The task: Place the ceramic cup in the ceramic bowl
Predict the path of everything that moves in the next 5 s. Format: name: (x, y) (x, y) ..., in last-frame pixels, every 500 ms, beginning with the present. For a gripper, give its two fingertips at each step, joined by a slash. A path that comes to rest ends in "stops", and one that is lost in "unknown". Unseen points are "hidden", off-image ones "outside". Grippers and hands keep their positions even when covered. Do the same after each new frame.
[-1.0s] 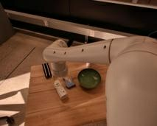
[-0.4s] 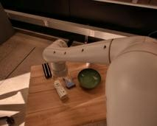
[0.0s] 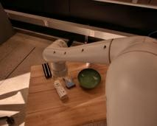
robot's right gripper: (55, 83)/(70, 82) (55, 83)/(70, 82) (55, 83)/(70, 82) (57, 82)/(72, 81) (72, 73)/(85, 73) (82, 69)/(95, 70) (83, 70)/(96, 70) (77, 62)/(89, 58) (77, 57)/(88, 53) (78, 58)/(89, 54) (80, 61)/(91, 57)

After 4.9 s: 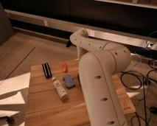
robot's right gripper: (80, 61)/(91, 57) (79, 60)/(89, 57) (81, 62)/(89, 59) (86, 59)/(87, 59) (85, 55)/(86, 55) (79, 61)/(80, 61) (82, 68)/(83, 68) (82, 68)/(83, 67) (83, 70)/(84, 69) (83, 73)/(84, 73) (81, 74)/(85, 73)

